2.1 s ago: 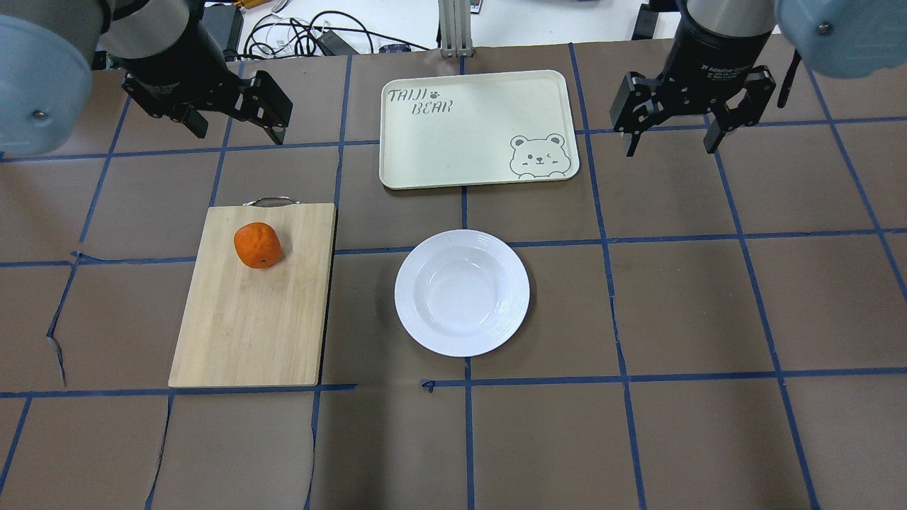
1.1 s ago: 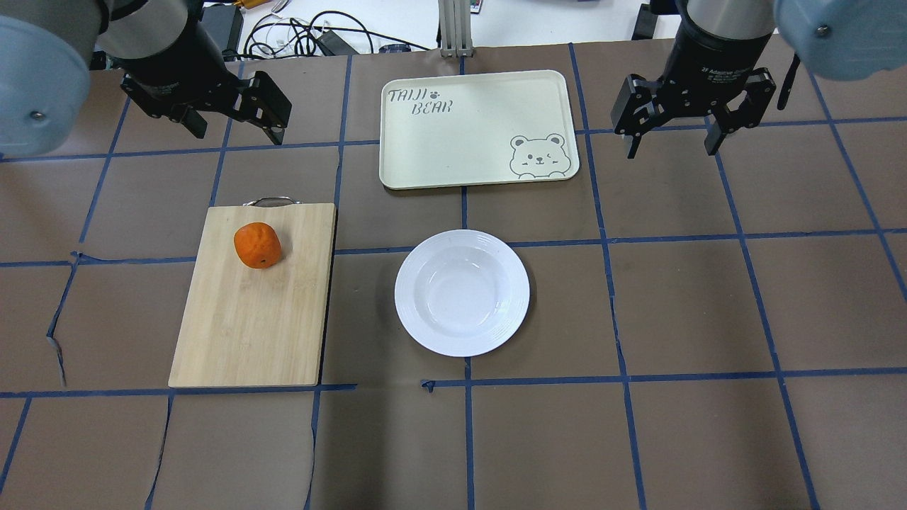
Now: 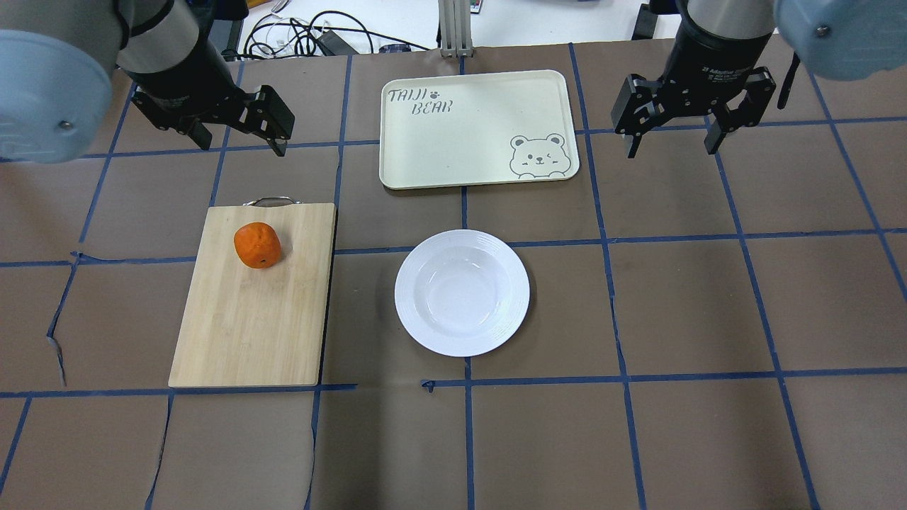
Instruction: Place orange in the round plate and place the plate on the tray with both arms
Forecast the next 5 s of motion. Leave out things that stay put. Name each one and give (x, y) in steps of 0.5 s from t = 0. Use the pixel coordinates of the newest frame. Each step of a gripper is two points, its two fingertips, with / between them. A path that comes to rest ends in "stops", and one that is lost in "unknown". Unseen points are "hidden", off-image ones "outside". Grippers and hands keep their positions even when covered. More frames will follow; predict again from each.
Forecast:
orange: (258, 245) (258, 245) (258, 245) (258, 245) (260, 241) (304, 247) (386, 265) (448, 282) (455, 291) stops
robot's left gripper: (221, 155)/(287, 159) (237, 211)/(293, 210) (230, 246)/(285, 245) (232, 247)/(285, 246) (240, 240)/(284, 241) (259, 225)/(299, 225) (366, 244)/(407, 238) (433, 291)/(474, 281) (425, 268)/(478, 253) (371, 199)/(434, 182) (327, 179)/(402, 159)
robot's right gripper: (632, 153)/(705, 150) (632, 152)/(705, 149) (631, 152)/(704, 149) (631, 152)/(704, 149) (631, 153)/(704, 150) (632, 153)/(705, 150) (633, 150)/(705, 147) (658, 143)/(730, 144) (677, 144)/(750, 148) (650, 156)/(715, 161) (586, 183)/(635, 191)

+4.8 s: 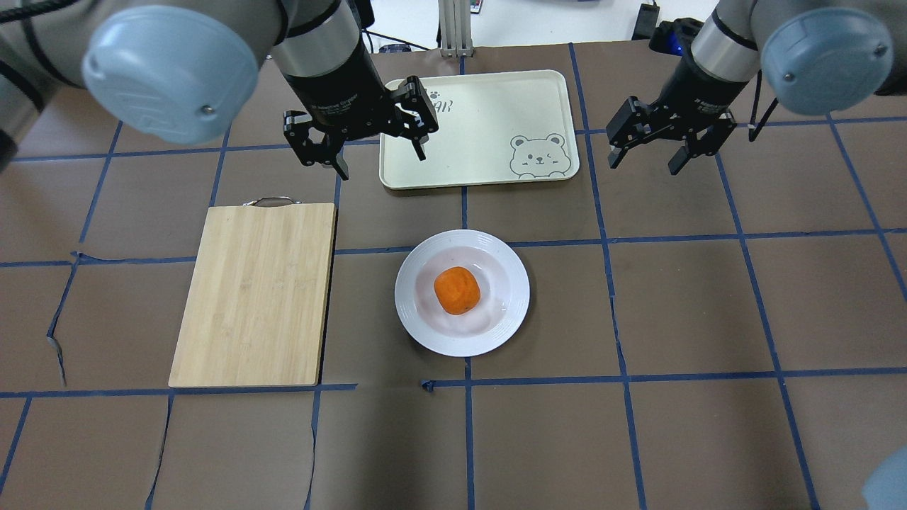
orange: (456, 290) (456, 290) (456, 290) (456, 290) (456, 290) (451, 290) (440, 272) (437, 227) (438, 137) (438, 101) (441, 105)
round white plate: (462, 292) (462, 292) (462, 292) (462, 292) (462, 292) (461, 290) (459, 283) (459, 237) (455, 149) (452, 113) (455, 115)
robot's left gripper: (348, 175)/(418, 157) (287, 180)/(365, 166) (188, 152)/(267, 149) (179, 146)/(258, 143) stops
robot's right gripper: (614, 164)/(669, 170) (558, 207)/(602, 216) (520, 236)/(556, 245) (496, 257)/(531, 263) (489, 267)/(521, 273) (488, 272)/(511, 277) (497, 274)/(501, 275) (499, 228)/(502, 229) (494, 148)/(497, 149) (488, 116)/(491, 117) (492, 116)/(495, 118)

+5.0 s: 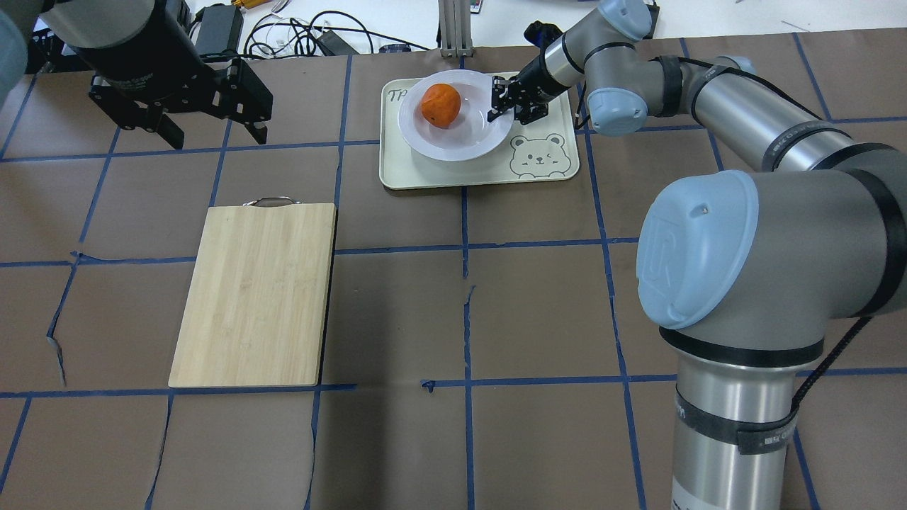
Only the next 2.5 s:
robot's right gripper: (492, 116)/(495, 118) (499, 116)/(506, 120) (518, 89)/(552, 105) (570, 86)/(624, 101) (614, 92)/(681, 100) (621, 102)/(693, 111)

